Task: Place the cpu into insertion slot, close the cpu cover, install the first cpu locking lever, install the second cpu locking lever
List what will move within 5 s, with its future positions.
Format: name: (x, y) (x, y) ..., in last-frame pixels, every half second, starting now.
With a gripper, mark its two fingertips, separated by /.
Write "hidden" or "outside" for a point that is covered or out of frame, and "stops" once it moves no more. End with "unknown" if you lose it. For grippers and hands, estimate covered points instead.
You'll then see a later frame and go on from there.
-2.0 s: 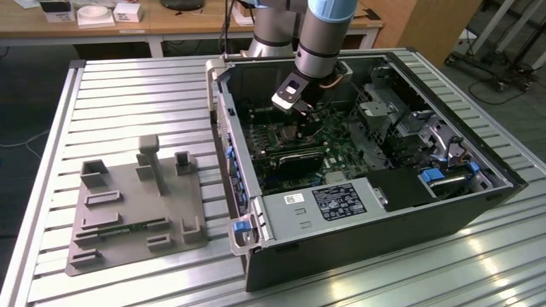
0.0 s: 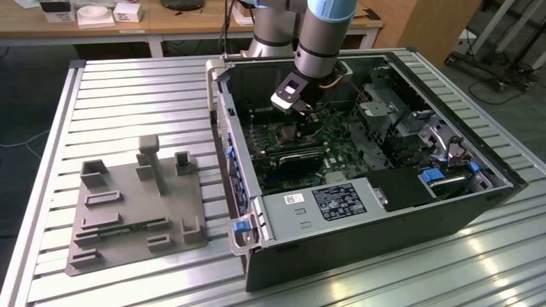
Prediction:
gripper: (298, 143)/(290, 129) (298, 143)/(290, 129) (298, 143)/(290, 129) (299, 144)/(289, 127) (299, 143)/(289, 126) (300, 141)/(290, 124) (299, 137)/(291, 125) (297, 133)/(294, 127) stops

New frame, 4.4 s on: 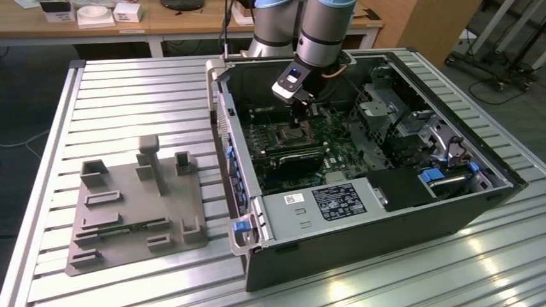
gripper: (295, 130)/(295, 130) (295, 130)/(295, 130) (295, 130)/(295, 130) (295, 129)/(295, 129) (296, 128)/(295, 128) (297, 127)/(297, 127) (298, 125)/(298, 125) (299, 122)/(299, 121) (299, 121)/(299, 121) (303, 121)/(303, 121) (309, 120)/(309, 120)

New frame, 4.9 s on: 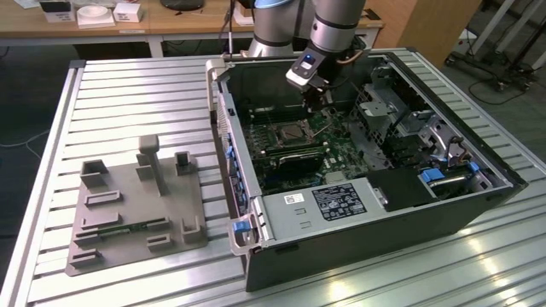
gripper: (308, 120)/(308, 120) (311, 119)/(311, 119) (312, 118)/(312, 118) (314, 117)/(314, 117) (318, 116)/(318, 116) (320, 115)/(320, 114) (323, 113)/(323, 113) (327, 112)/(327, 112) (331, 111)/(331, 111) (334, 110)/(334, 110) (335, 110)/(335, 110)

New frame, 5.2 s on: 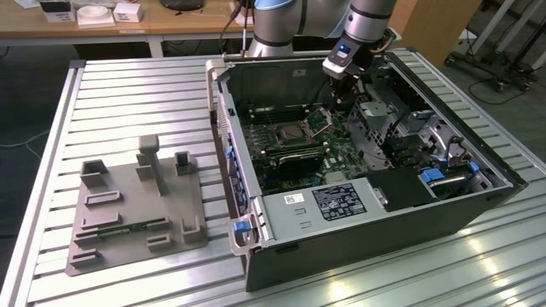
gripper: (336, 111)/(335, 111) (336, 113)/(336, 112) (335, 114)/(335, 114) (335, 116)/(335, 116) (335, 117)/(335, 117) (333, 119)/(333, 118) (330, 120)/(330, 120) (326, 121)/(326, 121) (323, 122)/(323, 122) stops

